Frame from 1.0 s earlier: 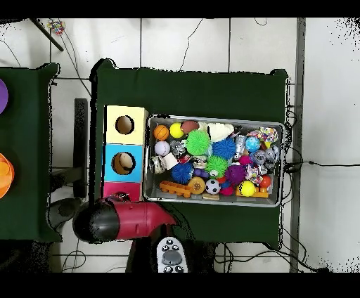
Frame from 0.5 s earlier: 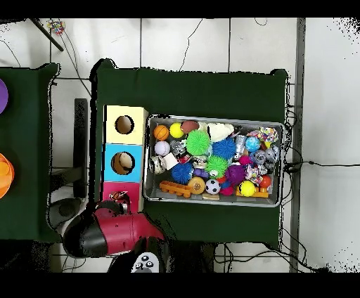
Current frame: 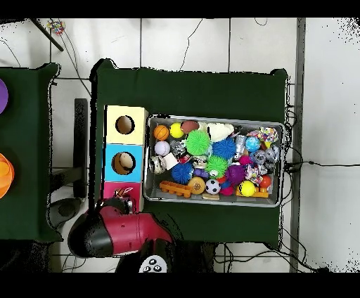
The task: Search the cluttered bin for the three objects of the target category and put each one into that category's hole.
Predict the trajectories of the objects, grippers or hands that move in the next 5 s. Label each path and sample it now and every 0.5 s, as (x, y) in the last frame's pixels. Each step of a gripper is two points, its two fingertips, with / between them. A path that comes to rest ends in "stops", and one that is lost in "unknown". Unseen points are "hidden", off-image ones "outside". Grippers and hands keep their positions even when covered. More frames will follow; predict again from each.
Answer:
robot gripper: (115, 203)/(128, 205) (116, 202)/(129, 204) (116, 203)/(129, 204) (116, 203)/(129, 204) (117, 202)/(130, 202) (118, 202)/(130, 200) (116, 202)/(127, 197) (117, 204)/(123, 196) stops

